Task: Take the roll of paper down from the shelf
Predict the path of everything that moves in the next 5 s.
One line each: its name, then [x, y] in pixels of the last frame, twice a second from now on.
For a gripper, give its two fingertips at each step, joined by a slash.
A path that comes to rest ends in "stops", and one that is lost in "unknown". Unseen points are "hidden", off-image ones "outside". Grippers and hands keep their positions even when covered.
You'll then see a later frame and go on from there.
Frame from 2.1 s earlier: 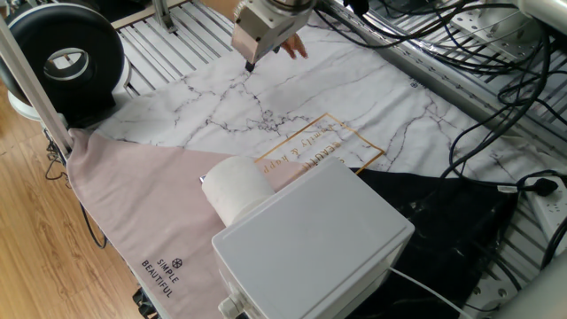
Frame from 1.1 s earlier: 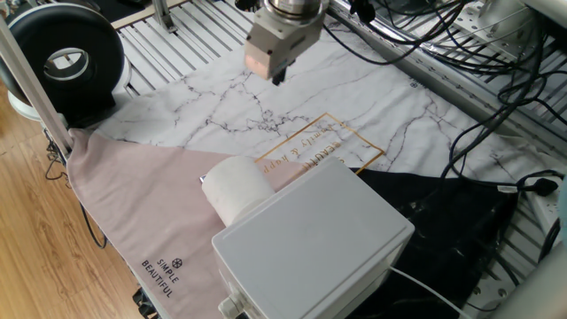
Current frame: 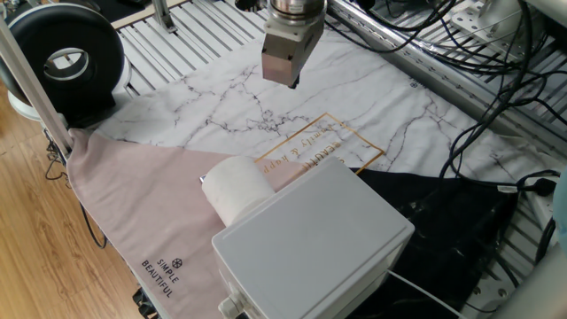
gripper: [293, 82]/[294, 79] [282, 82]/[283, 80] [271, 89]/[272, 86] [269, 96]/[269, 93] [270, 99]/[270, 96] [272, 102]/[273, 99] [271, 108]/[272, 105] [273, 108]/[275, 106] [282, 104]/[284, 102] [283, 98]/[286, 95] [252, 113]/[255, 111]

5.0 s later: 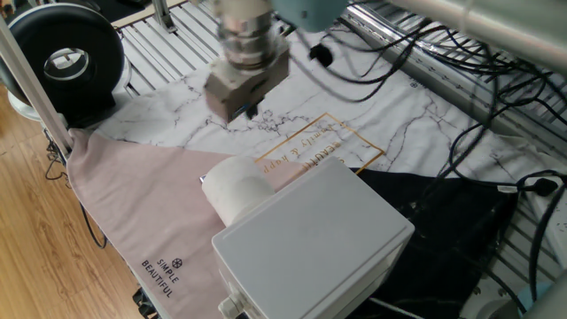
gripper: [252, 113]/[255, 111] [221, 134]/[224, 132] [214, 144]/[217, 142] [218, 143]/[221, 141] [216, 147]/[219, 145] [212, 142]/[215, 140] [210, 136]/[213, 134] [212, 141]/[216, 139] [212, 162]/[234, 149] [198, 175]/[249, 147] [206, 172]/[257, 147]

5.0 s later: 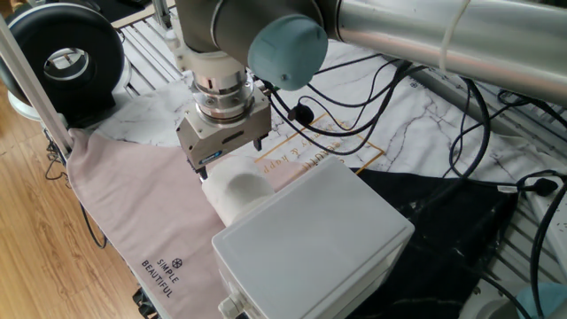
gripper: [206, 173]/[257, 147] [205, 177]/[257, 153] [207, 181]/[259, 158] [206, 181]/[258, 159] [205, 184]/[257, 162] [206, 189]/[257, 166] [208, 193]/[259, 169] [210, 196]/[261, 171] [210, 198]/[261, 173] [209, 198]/[259, 173] [213, 195]/[253, 174]

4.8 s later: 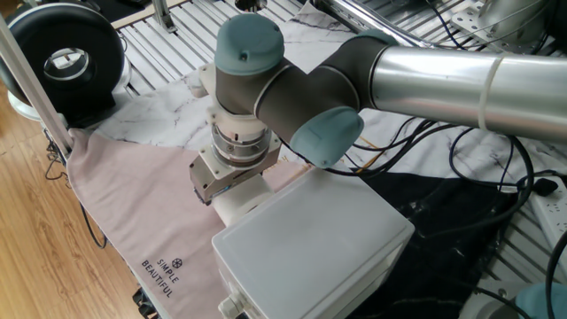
gripper: [212, 196]/[254, 175] [214, 195]/[253, 174] [209, 200]/[256, 173] [216, 195]/[256, 172] [225, 192]/[254, 175] [231, 196]/[260, 179] [237, 193]/[257, 182] [242, 190]/[246, 188] [241, 188]/[245, 186] [223, 196]/[252, 181] [239, 184]/[242, 183]

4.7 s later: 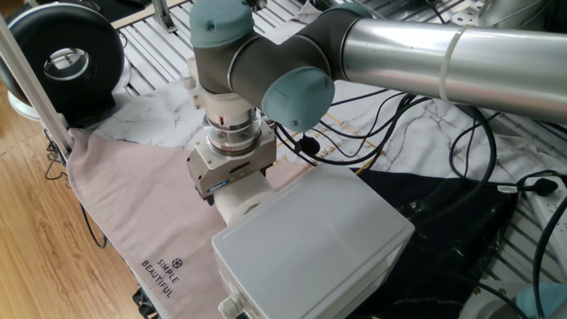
gripper: [233, 189]/[243, 184] [238, 183]/[241, 182] [240, 181]/[243, 180] [230, 187]/[250, 177] [229, 186]/[249, 176] [228, 188]/[249, 178] [221, 192]/[251, 177] [222, 191]/[251, 176] [240, 184]/[244, 182] [240, 182]/[243, 181] [240, 177]/[243, 176]

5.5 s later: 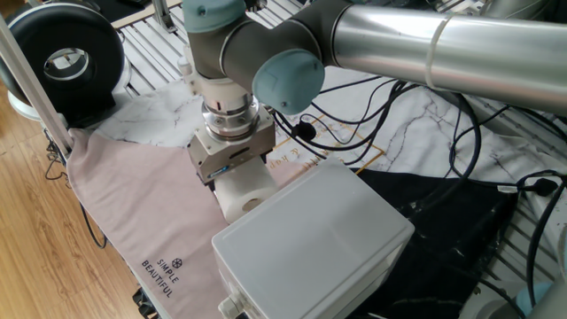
white paper roll: [243, 185] [240, 183] [238, 181] [237, 178] [234, 177] [235, 179] [239, 181] stops
gripper: [238, 174]/[241, 172] [233, 172]/[237, 170] [231, 169]/[234, 167] [229, 165]/[232, 163] [224, 160]/[227, 158] [224, 158]/[227, 157] [213, 170]/[251, 149] [209, 171]/[256, 149] [208, 171]/[258, 152] [202, 174]/[254, 157] [207, 176]/[257, 158]

